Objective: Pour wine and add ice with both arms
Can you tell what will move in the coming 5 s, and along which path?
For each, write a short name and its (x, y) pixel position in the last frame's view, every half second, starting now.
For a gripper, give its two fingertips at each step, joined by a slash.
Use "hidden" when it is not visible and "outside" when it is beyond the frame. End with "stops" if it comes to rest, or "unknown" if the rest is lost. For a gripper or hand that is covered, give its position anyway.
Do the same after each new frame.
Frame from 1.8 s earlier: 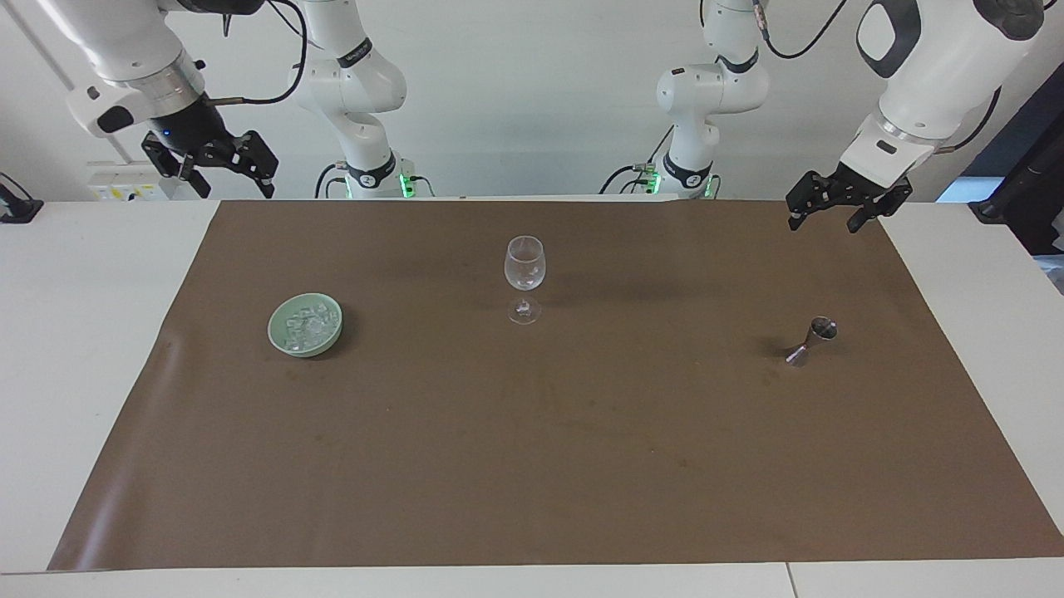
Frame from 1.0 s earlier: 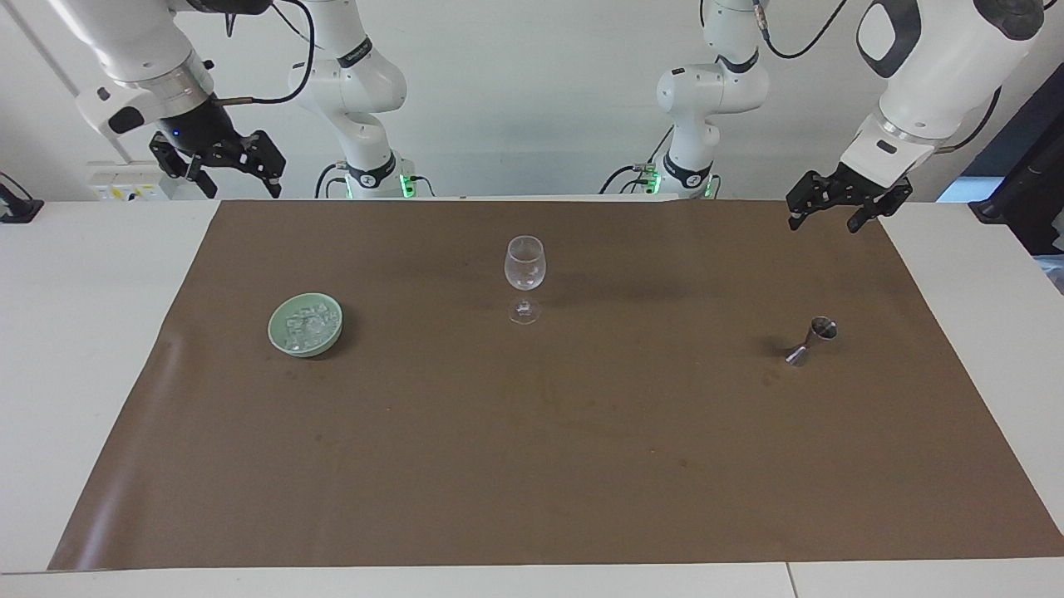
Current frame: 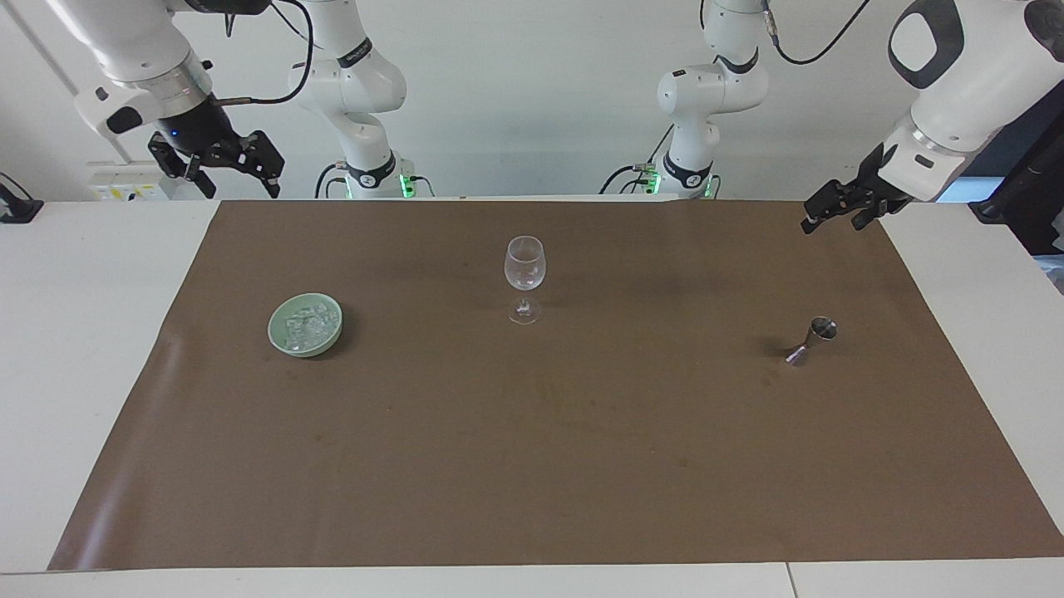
metal jigger: (811, 341) (811, 341) (811, 341) (811, 341) (811, 341) (811, 341) (811, 341) (811, 341) (811, 341) (808, 341) (777, 343)
robot's left gripper: (809, 230)/(855, 226) (831, 294)/(839, 260) (885, 339)/(864, 296) (887, 373)/(863, 329) (848, 380)/(828, 339) (825, 364)/(804, 325) (818, 356)/(793, 319) (823, 361)/(793, 326) (821, 364)/(795, 335) (805, 355)/(798, 347) (774, 353)/(767, 344)

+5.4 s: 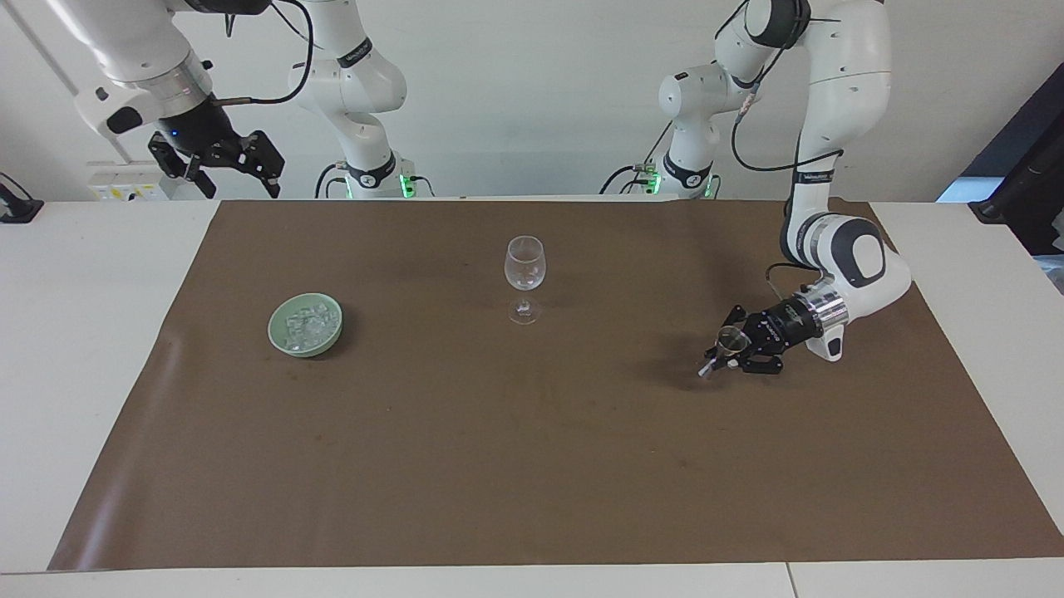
metal jigger: (720, 352) (655, 335) (619, 297) (597, 262) (581, 246) (566, 246) (564, 249) (561, 247) stops
robot's left gripper: (716, 367)/(710, 358) (644, 359)/(639, 349) (614, 306)/(611, 297) (593, 275)/(593, 267) (579, 258)/(579, 250) (563, 261)/(564, 253) stops
robot's right gripper: (214, 193)/(274, 194) (213, 193)/(273, 194) (214, 195)/(275, 194) (224, 217)/(283, 213) (231, 260)/(288, 253) (223, 276)/(276, 270) (243, 297)/(295, 287) (276, 305)/(316, 290) (276, 318)/(308, 301) (306, 334)/(335, 317) (302, 333)/(327, 317)

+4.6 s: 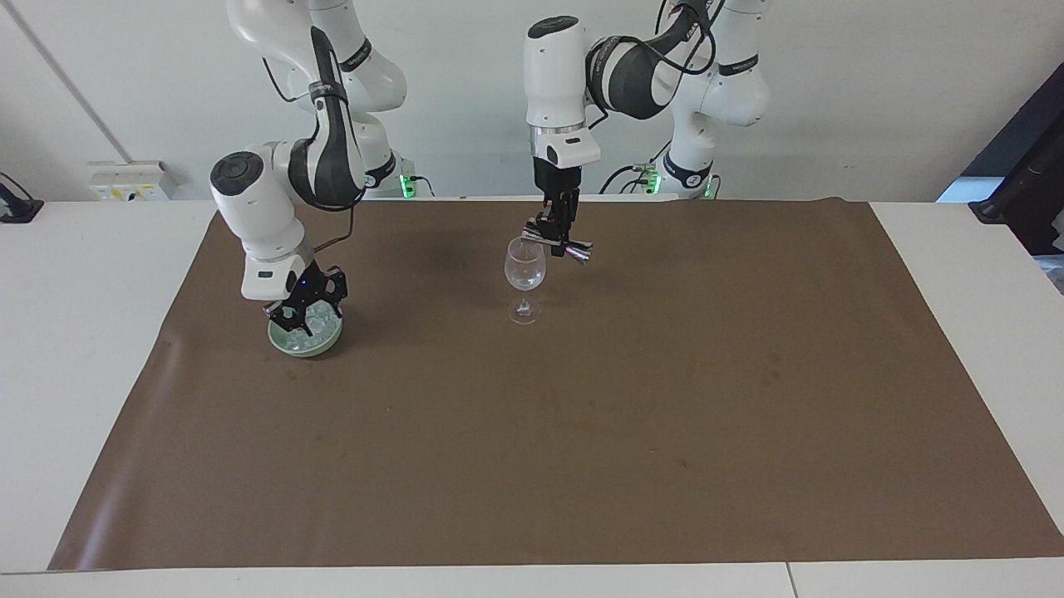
metal jigger: (557, 241) (560, 242) (603, 265) (676, 296) (749, 318) (793, 334) (810, 347) (823, 348) stops
robot's left gripper: (558, 255)/(562, 250) (563, 256)/(565, 250) (598, 277)/(598, 270) (674, 310)/(671, 302) (752, 336)/(746, 327) (791, 350)/(784, 341) (803, 361)/(795, 352) (821, 361)/(814, 353) (817, 357)/(810, 349) (836, 352)/(808, 320) (872, 340)/(852, 308)

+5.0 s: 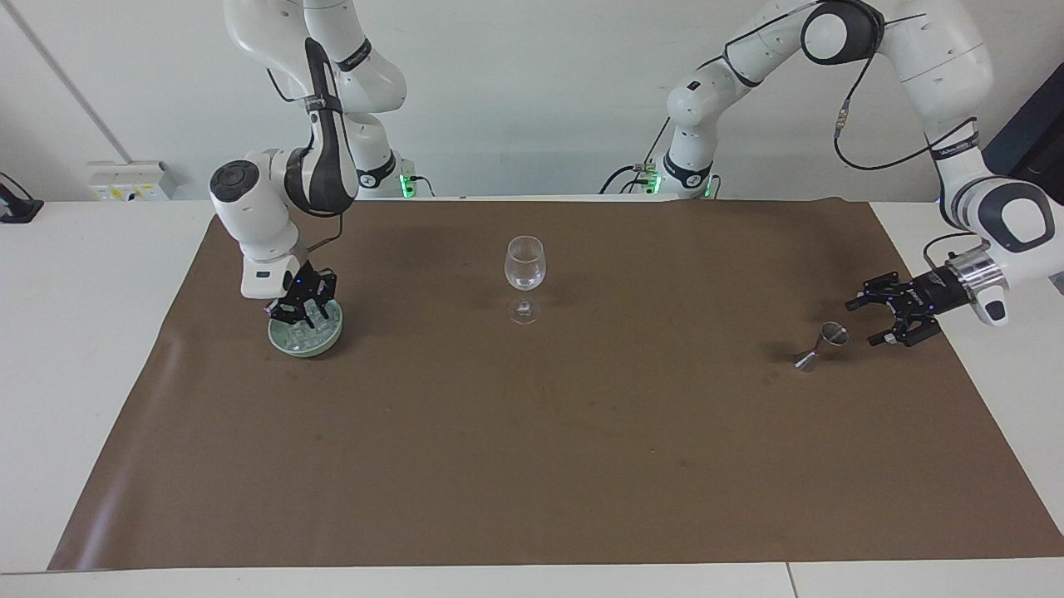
clear ice cube: (319, 322) (320, 322) (316, 318) (340, 295) (430, 259) (499, 239) (523, 238) (525, 268) (525, 277) stops
robot's left gripper: (871, 341)/(850, 309) (883, 314)/(879, 286) (827, 274)/(858, 257) (785, 235)/(835, 231) (792, 234)/(847, 233) (798, 231)/(853, 233) (818, 227)/(872, 228) stops
robot's right gripper: (311, 327)/(324, 318) (313, 325)/(323, 319) (311, 326)/(322, 319) (309, 300)/(320, 293) (426, 257)/(439, 254) (509, 232)/(522, 229) (518, 242)/(530, 239) (517, 242)/(535, 238) (497, 247)/(532, 241) (388, 257)/(442, 258) (265, 238)/(319, 243)

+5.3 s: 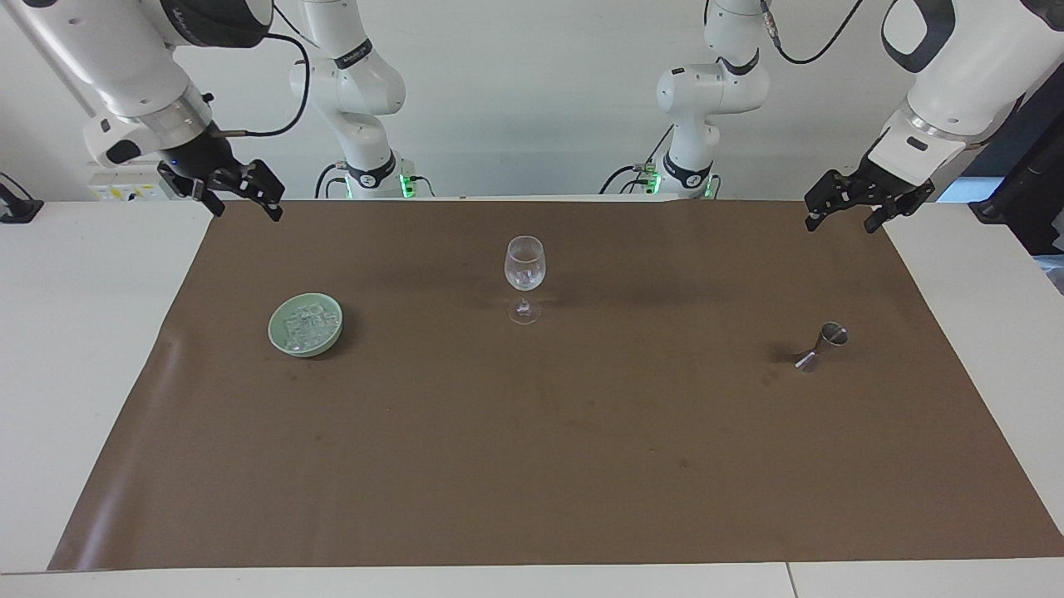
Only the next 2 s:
robot's right gripper: (223, 213)/(277, 217) (192, 193)/(251, 196) (192, 203)/(252, 204) (196, 208)/(257, 209) (197, 210)/(257, 211)

